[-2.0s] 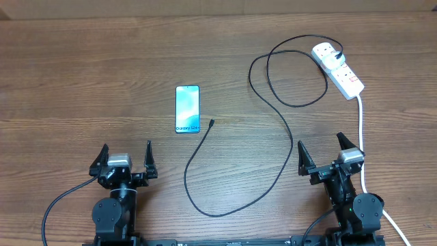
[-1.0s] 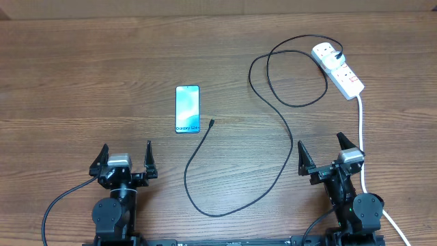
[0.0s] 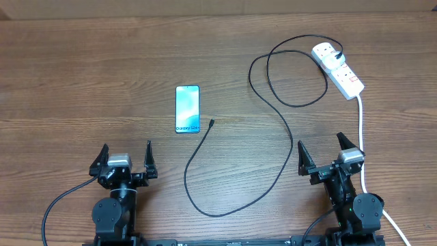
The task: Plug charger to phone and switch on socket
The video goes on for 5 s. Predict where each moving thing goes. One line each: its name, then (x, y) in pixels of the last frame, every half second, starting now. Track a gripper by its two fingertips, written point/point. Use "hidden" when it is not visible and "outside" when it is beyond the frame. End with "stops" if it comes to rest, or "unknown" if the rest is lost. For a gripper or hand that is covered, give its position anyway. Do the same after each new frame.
robot's left gripper: (109, 145)/(146, 143) (109, 145)/(146, 143) (109, 145)/(146, 143) (109, 145)/(146, 143) (109, 145)/(146, 143) (109, 145)/(146, 143) (109, 145)/(146, 143) (106, 132)/(149, 138) (84, 104)/(133, 106) (131, 67)/(172, 63) (161, 87)/(197, 81)

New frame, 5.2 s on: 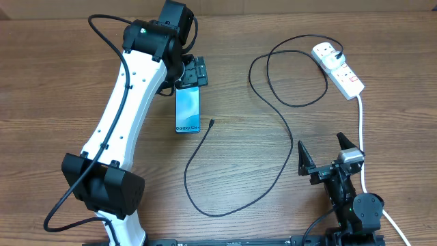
robot's left gripper: (162, 88)/(198, 81) (164, 93)/(199, 85) (170, 99)/(203, 93) (169, 108)/(200, 106) (170, 113)/(200, 112) (171, 113)/(201, 111) (174, 115)/(202, 112) (175, 115)/(201, 113) (172, 115)/(198, 112) (174, 119)/(195, 116) (183, 120)/(203, 113)

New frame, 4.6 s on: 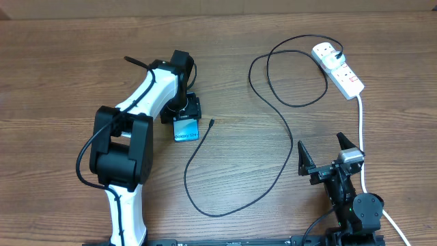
blue-screen Galaxy smartphone: (184, 117) (196, 114) (206, 87) (212, 70) (211, 68) (215, 72) hidden hidden (228, 76) stops
robot's left gripper: (175, 123)/(195, 119) (191, 121)/(210, 112) (212, 93)/(217, 71) (210, 80)/(211, 58) (210, 80)/(211, 57) (209, 81)/(211, 58) (222, 85)/(226, 63) (226, 87)/(230, 64) (230, 87)/(235, 65) stops
robot's right gripper: (302, 142)/(338, 134) (302, 142)/(338, 134) (302, 142)/(338, 134) (296, 145)/(331, 130) (297, 121)/(331, 107) (253, 90)/(281, 83) (218, 78)/(253, 78) (224, 77)/(254, 80) (229, 78)/(249, 81) (234, 79)/(244, 80) (234, 80)/(240, 81)

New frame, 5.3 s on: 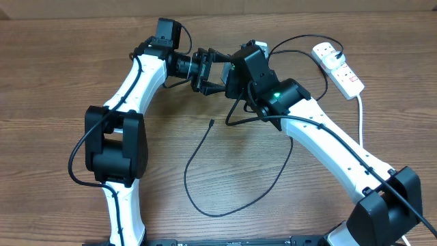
blue-screen Galaxy smartphone: (228, 74) (227, 73) (251, 56) (249, 49) (237, 53) (234, 52) (233, 47) (216, 37) (186, 52) (163, 61) (158, 70)
robot's left gripper: (230, 85)/(235, 64) (230, 86)/(235, 62) (207, 58)/(210, 33) (218, 59)/(223, 37) (225, 53)/(227, 34) (233, 48)/(234, 33) (238, 43)/(238, 43) (227, 38)/(227, 38) (181, 45)/(181, 45) (161, 57)/(162, 57) (157, 66)/(157, 66)
robot's right gripper: (234, 79)/(240, 80) (237, 79)/(237, 79) (254, 68)/(254, 68) (254, 55)/(254, 55) (242, 60)/(242, 60) (242, 56)/(242, 57) (243, 53)/(243, 54) (237, 47)/(244, 73) (211, 102)/(233, 108) (206, 131)/(224, 133) (203, 120)/(230, 120)

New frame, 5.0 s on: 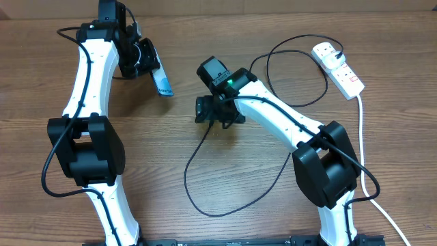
blue-screen Galaxy smartphone: (158, 71) (158, 71) (158, 70) (158, 70) (164, 65) (179, 50) (186, 36) (191, 34) (171, 32) (146, 39) (146, 45)
black charger cable plug: (212, 123) hidden hidden hidden hidden hidden (206, 93) (203, 88) (203, 93) hidden hidden
robot's left gripper: (157, 67)/(157, 67) (157, 67)/(157, 67) (157, 66)/(157, 66) (157, 66)/(157, 66) (157, 68)/(157, 68) (183, 44)/(183, 44) (188, 26)/(188, 26) (195, 28)/(195, 28) (174, 21)/(174, 21) (145, 39)/(145, 39) (145, 41)/(145, 41)
robot's right gripper: (201, 118)/(229, 118) (208, 125)/(224, 127) (207, 130)/(217, 131) (214, 127)/(218, 128) (215, 127)/(215, 127) (213, 117)/(213, 117) (212, 98)/(212, 98) (203, 97)/(203, 97) (207, 96)/(207, 96) (209, 118)/(209, 118) (208, 118)/(222, 120)

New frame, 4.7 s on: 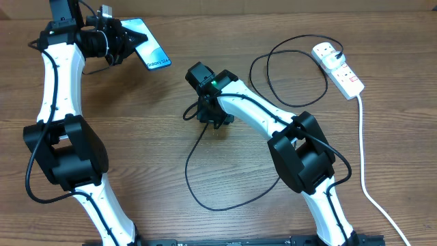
blue-screen Galaxy smartphone: (145, 44) (146, 46) (146, 47) (147, 48) (147, 48) (159, 36) (175, 35) (187, 37) (192, 38) stops
black charger cable plug: hidden hidden hidden hidden hidden (208, 101) (202, 97) (198, 89) (198, 80) (197, 79) (197, 77)
robot's left gripper: (145, 40)/(145, 40) (145, 41)/(145, 41) (146, 43)/(146, 43) (146, 44)/(146, 44) (146, 44)/(146, 44) (156, 30)/(156, 30) (184, 29)/(184, 29) (187, 30)/(187, 30) (194, 31)/(194, 31) stops
robot's right gripper: (208, 119)/(219, 120) (208, 118)/(222, 120) (218, 128)/(227, 130) (220, 123)/(224, 124) (222, 123)/(222, 123) (211, 108)/(211, 108) (200, 101)/(200, 101) (202, 90)/(202, 90) (200, 87)/(200, 87) (199, 86)/(199, 86) (198, 84)/(198, 84)

